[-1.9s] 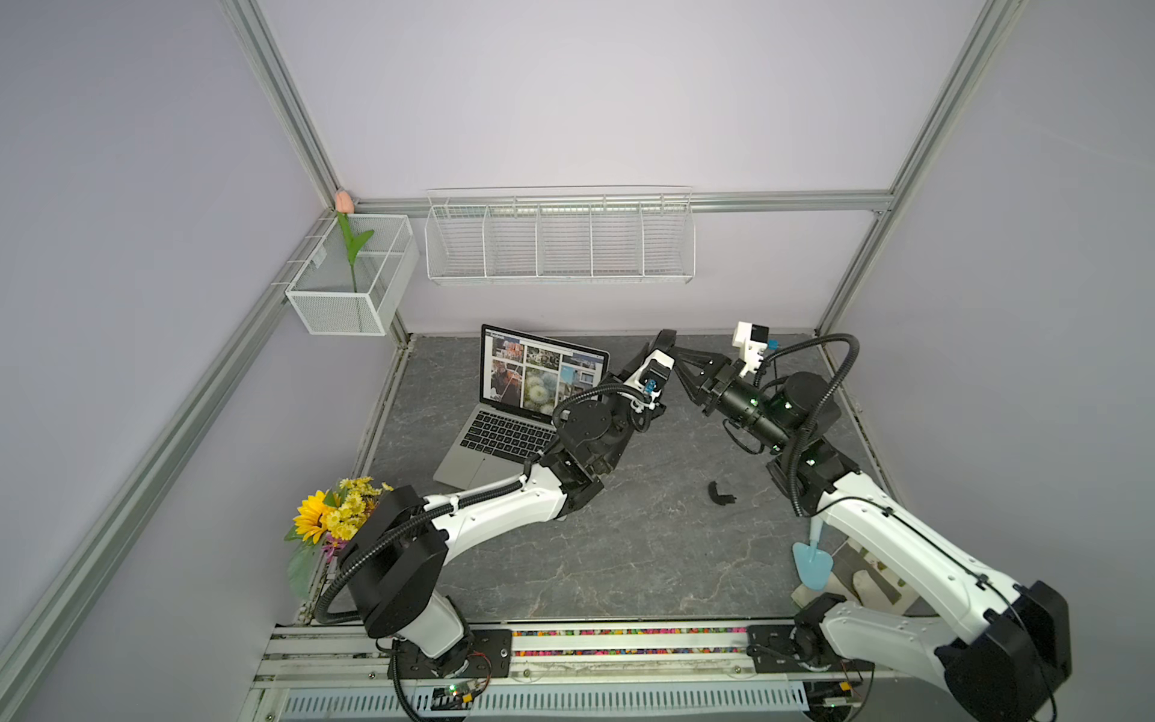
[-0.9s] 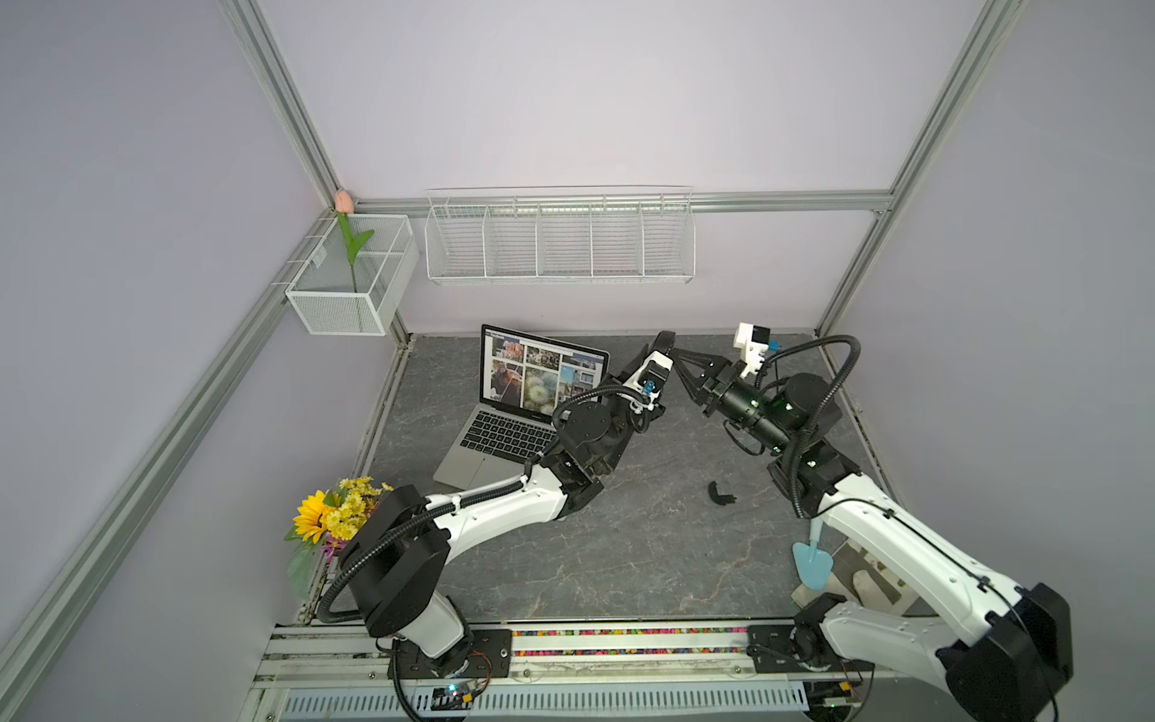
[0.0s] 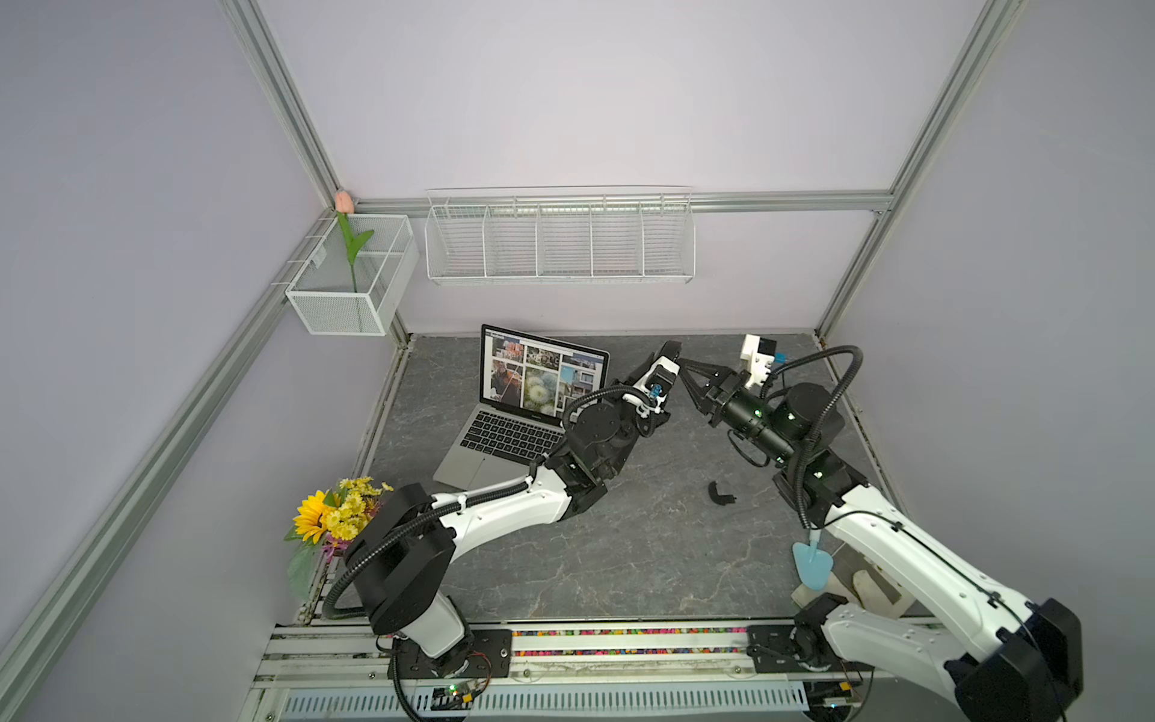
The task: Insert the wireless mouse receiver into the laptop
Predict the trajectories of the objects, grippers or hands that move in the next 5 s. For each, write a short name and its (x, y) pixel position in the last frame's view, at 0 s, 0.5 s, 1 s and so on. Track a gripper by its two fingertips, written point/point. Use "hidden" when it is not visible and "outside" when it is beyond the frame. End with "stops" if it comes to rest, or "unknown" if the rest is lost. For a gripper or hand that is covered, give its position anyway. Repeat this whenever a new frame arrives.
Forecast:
black wireless mouse: (668, 356) (659, 352) (650, 349) (641, 360) (637, 370) hidden hidden hidden hidden (628, 500) (628, 500)
robot's left gripper: (653, 353)/(666, 361) (643, 346)/(657, 353) (636, 347)/(649, 353) (628, 364)/(640, 370) (625, 380)/(637, 388) (622, 455)/(627, 466) (622, 482)/(622, 497) (619, 458)/(625, 503) (517, 441)/(567, 452) (423, 545)/(456, 500) (428, 585)/(438, 531)
robot's right gripper: (678, 362)/(677, 363) (679, 361)/(679, 362) (686, 365)/(686, 366) (711, 381)/(724, 391) (715, 389)/(747, 400) (706, 413)/(738, 424) (686, 466)/(716, 481) (682, 465)/(713, 479) (671, 437)/(701, 450) (661, 429)/(690, 442) (661, 427)/(690, 439)

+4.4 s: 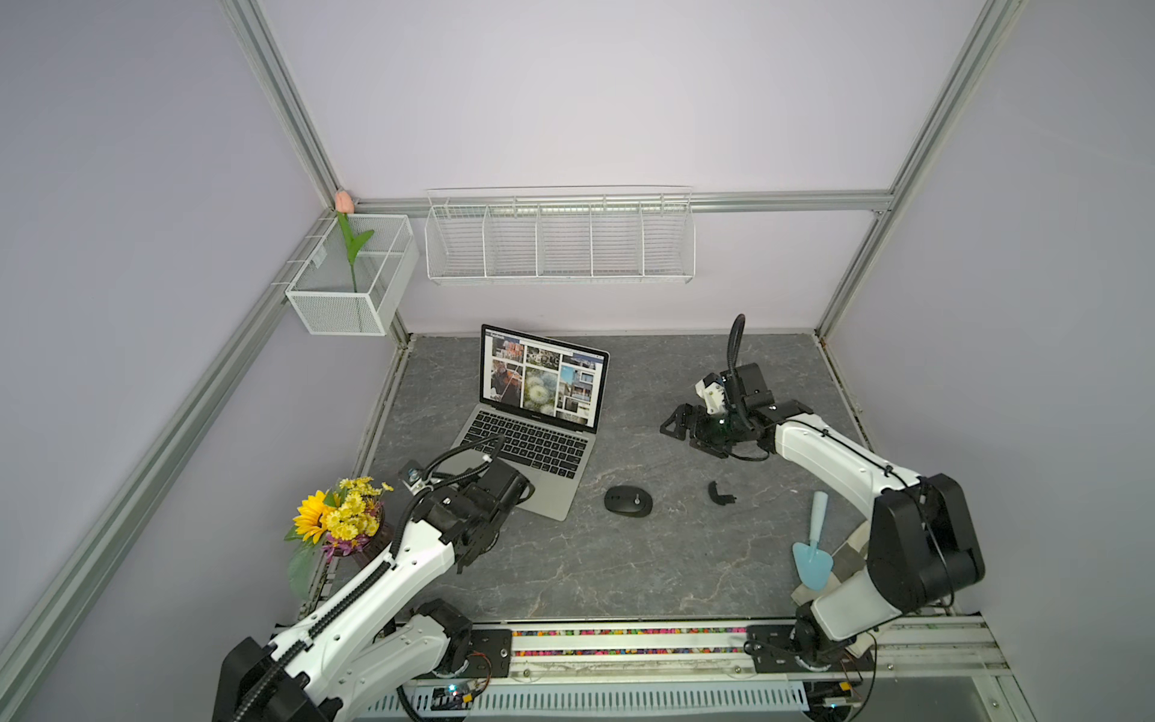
vase of yellow flowers: (345, 532) (335, 532) (325, 532) (316, 532) (308, 531) (300, 531) stops
robot's left gripper: (420, 525)/(460, 484) (424, 587)/(435, 532) (425, 603)/(438, 549) (423, 608)/(433, 556) (414, 608)/(423, 556) (413, 607)/(420, 556) (430, 578)/(442, 529) (413, 618)/(421, 565) (408, 626)/(412, 575) (409, 618)/(408, 565) (421, 599)/(428, 547)
robot's right gripper: (662, 430)/(690, 443) (661, 428)/(690, 441) (664, 426)/(693, 438) (666, 421)/(696, 431) (668, 421)/(698, 432) (670, 421)/(701, 430) (672, 421)/(705, 430) (672, 420)/(705, 429) (671, 411)/(704, 419) stops

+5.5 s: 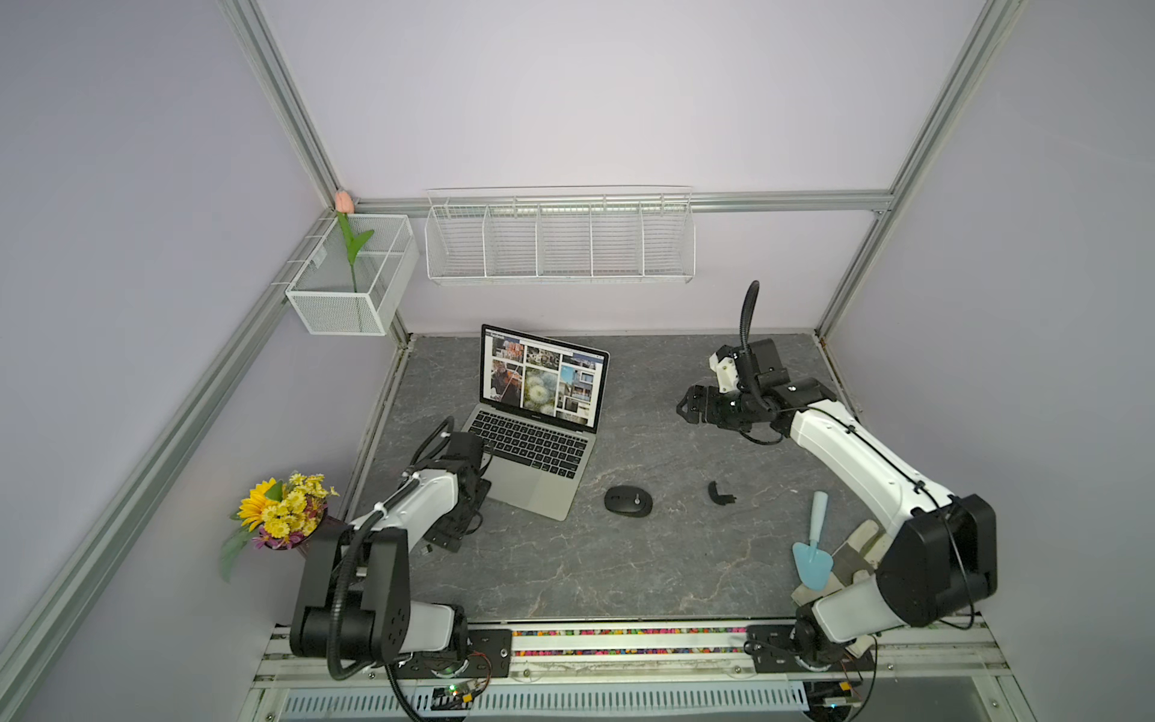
vase of yellow flowers: (296, 525) (296, 525) (296, 525) (296, 525) (296, 525) (295, 527) (288, 535) (276, 546) (281, 544) stops
robot's left gripper: (449, 542)/(471, 499) (463, 518)/(492, 476) (407, 523)/(435, 479) (394, 546)/(417, 498) (411, 542)/(427, 495) (424, 545)/(436, 497) (406, 558)/(425, 509) (366, 555)/(386, 502) (399, 576)/(414, 525) (411, 566)/(426, 517) (425, 567)/(437, 517)
robot's right gripper: (679, 410)/(713, 416) (679, 415)/(712, 422) (646, 409)/(675, 406) (648, 417)/(677, 405) (663, 411)/(691, 400) (664, 410)/(692, 399) (665, 409)/(693, 397) (662, 404)/(690, 396) (654, 391)/(686, 385) stops

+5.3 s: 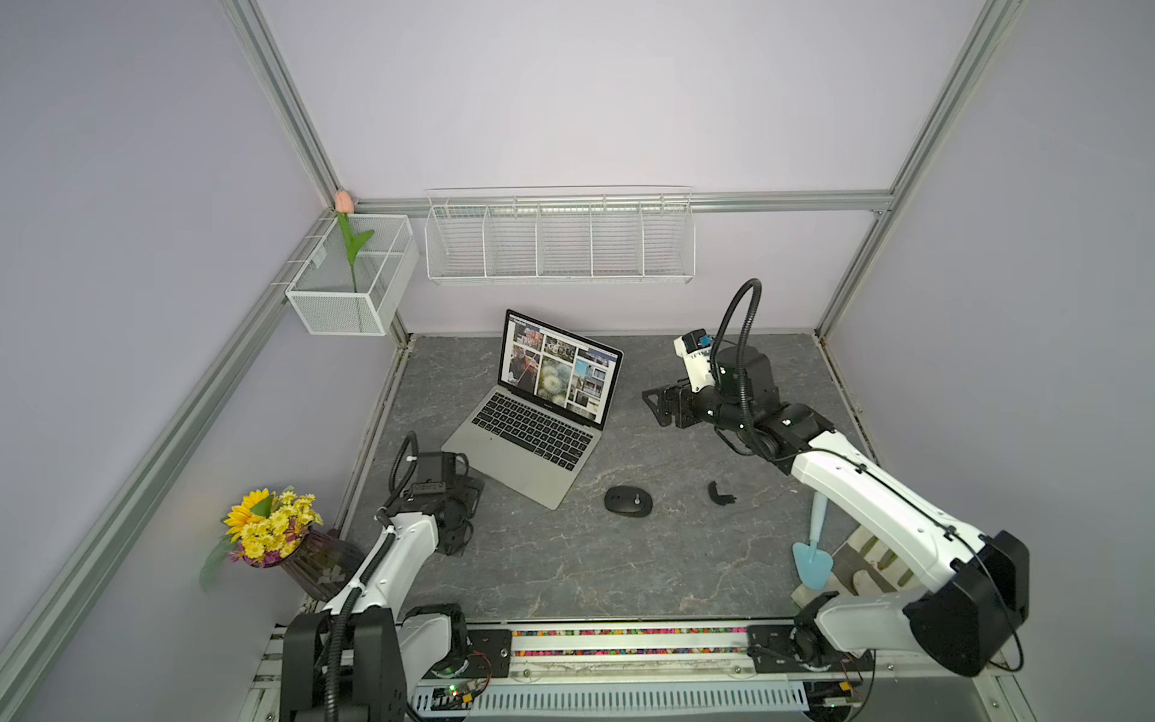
tiny USB receiver: hidden hidden (464, 527) (464, 527) (461, 532) hidden (523, 516) hidden hidden hidden hidden
robot's left gripper: (460, 539)/(474, 492) (460, 528)/(484, 483) (424, 532)/(450, 488) (440, 524)/(460, 499) (449, 539)/(462, 523) (470, 527)/(476, 520) (512, 520)/(519, 512) (436, 506)/(461, 467) (409, 505)/(437, 462) (412, 502)/(439, 460) (414, 496)/(441, 454)
robot's right gripper: (644, 395)/(678, 384) (622, 414)/(654, 398) (578, 464)/(596, 431) (580, 457)/(598, 421) (588, 460)/(606, 423) (589, 459)/(607, 422) (586, 490)/(597, 448) (535, 538)/(527, 505) (518, 532)/(512, 510) (528, 532)/(524, 519) (529, 529)/(526, 518)

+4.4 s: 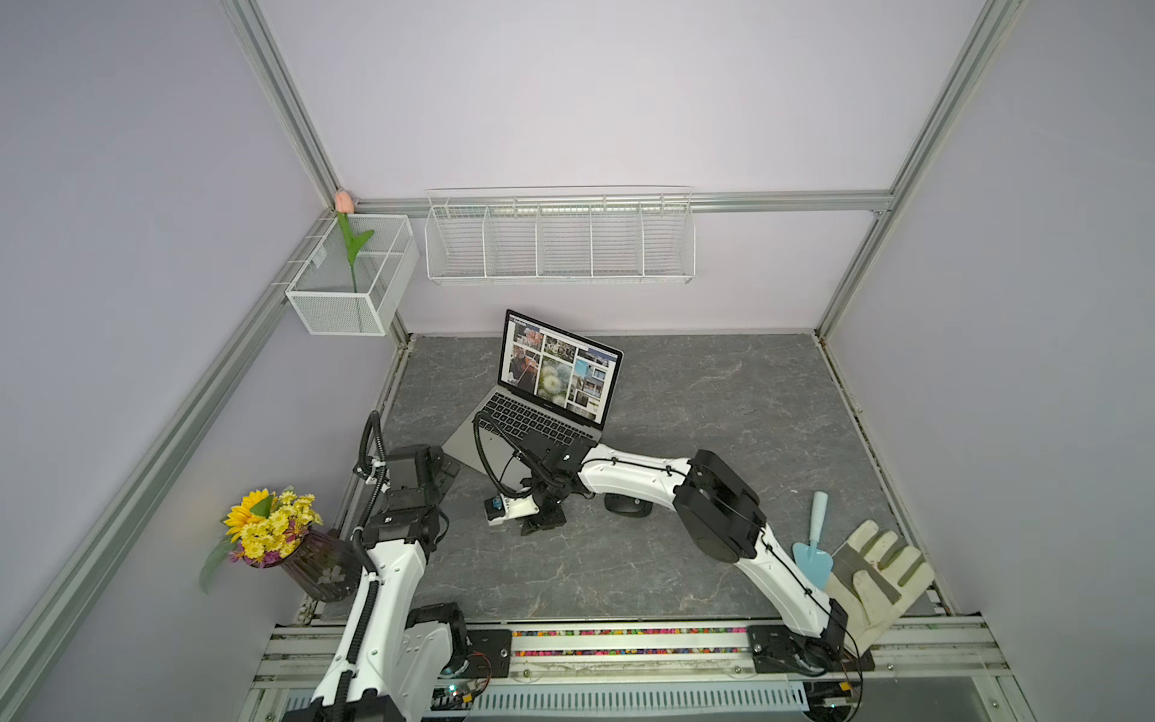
robot's left gripper: (409, 503)/(436, 460) (415, 498)/(441, 456) (405, 470)/(430, 428) (412, 413)/(440, 377) (431, 395)/(462, 367) (438, 402)/(469, 378) (447, 409)/(478, 386) stops
robot's right gripper: (525, 533)/(520, 519) (530, 529)/(527, 518) (528, 526)/(526, 521) (577, 520)/(576, 516) (605, 465)/(607, 461) (599, 456)/(600, 452) stops

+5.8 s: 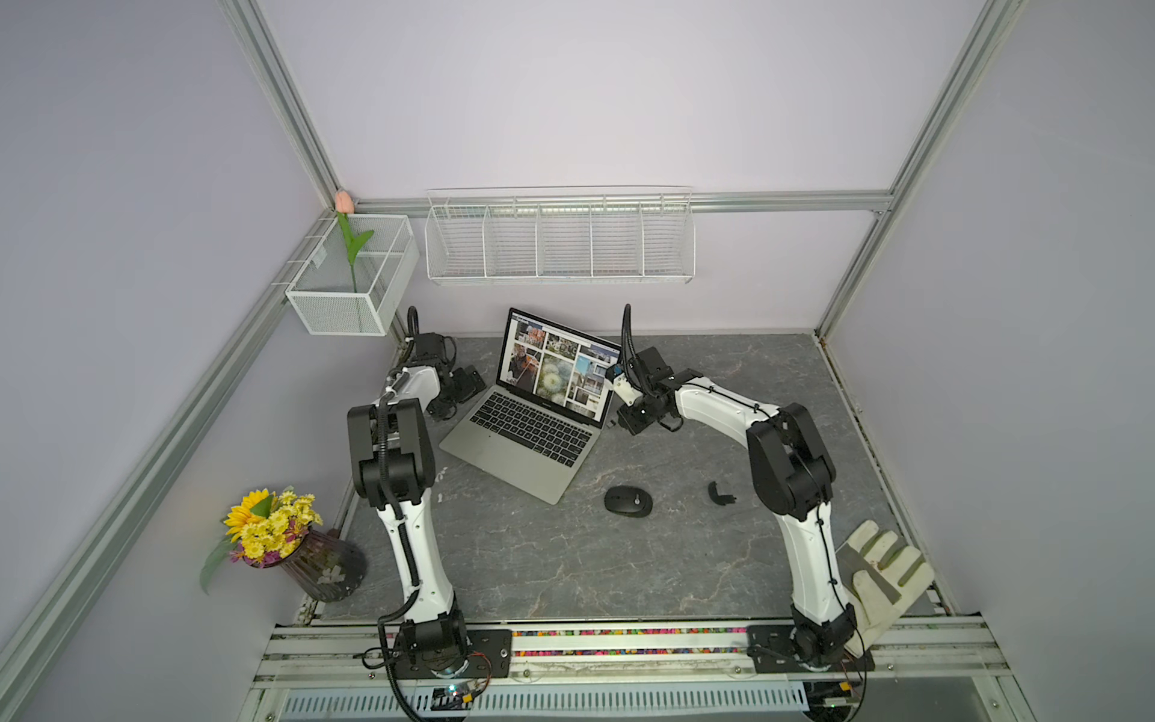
robot's right gripper: (621, 423)/(627, 419) (618, 421)/(621, 420) (617, 405)/(618, 405) (607, 422)/(608, 422) (608, 437)/(613, 436) (602, 431)/(619, 426) (603, 447)/(617, 442) (605, 442)/(613, 439) (618, 454)/(621, 451) (629, 477)/(637, 467) (625, 474)/(632, 462)

